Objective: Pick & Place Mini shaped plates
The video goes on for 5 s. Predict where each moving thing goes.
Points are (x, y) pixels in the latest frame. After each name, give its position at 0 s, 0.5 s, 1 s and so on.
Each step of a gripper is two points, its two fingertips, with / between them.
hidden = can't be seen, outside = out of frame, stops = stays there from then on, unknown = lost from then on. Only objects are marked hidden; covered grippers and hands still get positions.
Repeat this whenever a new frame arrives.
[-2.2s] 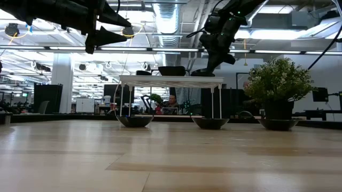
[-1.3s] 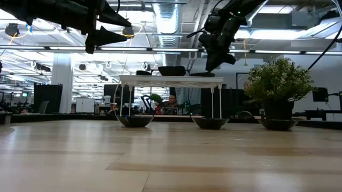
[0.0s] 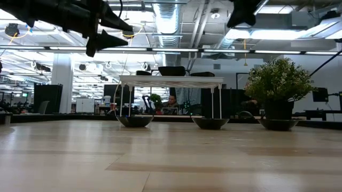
small dark metal plate: (135, 122) (135, 122) (135, 122) (135, 122) (135, 122) (135, 122) (135, 122) (135, 122) (135, 122) (136, 120) (142, 109)
robot's left gripper: (130, 53)/(134, 42) (134, 68)/(139, 56) (149, 77)/(156, 67) (124, 107)/(135, 98) (121, 114)/(132, 108) (126, 124)/(137, 118) (125, 123)/(137, 117) (124, 133)/(136, 127) (124, 135)/(136, 130) (128, 133)/(131, 132) (135, 121)/(135, 121)
robot's right gripper: (227, 26)/(227, 26) (244, 28)/(244, 28) (253, 16)/(253, 16) (264, 9)/(263, 9) stops

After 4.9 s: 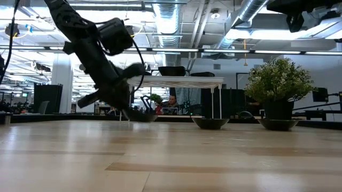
small dark metal plate: (141, 116) (150, 80) (162, 48) (168, 31) (167, 31) (167, 33) (169, 35) (171, 36) (172, 36) stops
robot's left gripper: (133, 127)/(133, 127) (140, 93)/(140, 93) (157, 57)/(157, 57) (160, 42)/(160, 41) (157, 40)/(157, 40) (156, 42)/(156, 42) (161, 49)/(161, 49) (161, 48)/(161, 48) (162, 46)/(162, 46) stops
robot's right gripper: (264, 8)/(264, 8) (264, 8)/(264, 8) (257, 1)/(257, 1) (232, 8)/(232, 9) (208, 15)/(208, 15) (184, 12)/(185, 14) (173, 18)/(174, 20) (175, 22)/(176, 24) (179, 31)/(180, 32) stops

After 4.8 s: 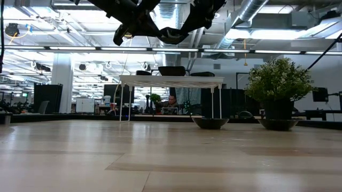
small dark metal plate: (173, 35) (174, 36) (183, 41) (193, 47) (198, 54) (200, 62) (202, 69) (202, 70) (202, 72) (202, 74) (203, 75)
robot's left gripper: (162, 45)/(162, 45) (162, 44)/(164, 42) (156, 41)/(164, 32) (155, 40)/(164, 31) (158, 37)/(166, 28) (158, 47)/(165, 38) stops
robot's right gripper: (180, 31)/(180, 31) (180, 31)/(180, 31) (182, 33)/(182, 33) (197, 40)/(197, 40) (207, 49)/(207, 49) (203, 64)/(203, 64) (207, 67)/(207, 67) (206, 67)/(206, 67) (207, 67)/(207, 68) (206, 60)/(208, 61) (221, 47)/(222, 48)

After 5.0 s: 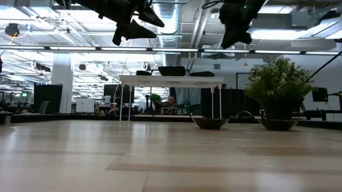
robot's left gripper: (158, 46)/(165, 37) (159, 45)/(166, 36) (143, 49)/(149, 40) (129, 56)/(133, 46) (129, 59)/(132, 49) (129, 58)/(133, 48) stops
robot's right gripper: (221, 47)/(222, 48) (238, 38)/(238, 40) (265, 52)/(266, 55) (252, 64)/(254, 68) (283, 95)/(286, 96) (299, 112)/(305, 113) (289, 112)/(300, 113) (290, 120)/(301, 123) (283, 123)/(293, 127) (285, 124)/(288, 125) (287, 124)/(287, 124)

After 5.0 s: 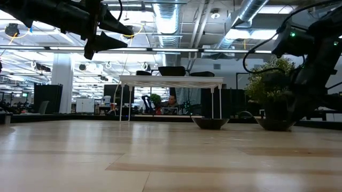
small dark metal plate: (276, 124) (263, 94) (249, 64) (235, 38) (217, 35) (205, 45) (199, 58) (203, 63) (202, 70) (202, 72) (202, 74)
robot's left gripper: (129, 56)/(133, 45) (129, 56)/(133, 45) (130, 55)/(133, 45) (130, 55)/(133, 45) (130, 55)/(133, 45) (128, 46)/(131, 34) (115, 32)/(114, 20) (111, 45)/(111, 34) (106, 40)/(105, 28) stops
robot's right gripper: (287, 124)/(287, 124) (276, 103)/(276, 103) (265, 78)/(265, 78) (242, 40)/(242, 40) (225, 37)/(225, 37) (211, 44)/(211, 44) (204, 58)/(204, 58) (210, 63)/(210, 63) (208, 70)/(208, 70) stops

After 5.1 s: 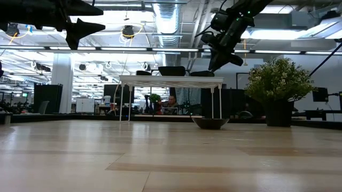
small dark metal plate: (211, 123) (211, 123) (211, 123) (211, 123) (211, 123) (211, 123) (211, 123) (211, 123) (210, 123) (208, 121) (205, 119)
robot's right gripper: (208, 70)/(210, 71) (213, 47)/(215, 49) (231, 35)/(233, 38) (244, 66)/(246, 67) (243, 86)/(246, 88) (231, 102)/(239, 106) (225, 108)/(235, 115) (222, 108)/(232, 115) (216, 119)/(226, 126) (215, 120)/(220, 123) (219, 123)/(219, 123)

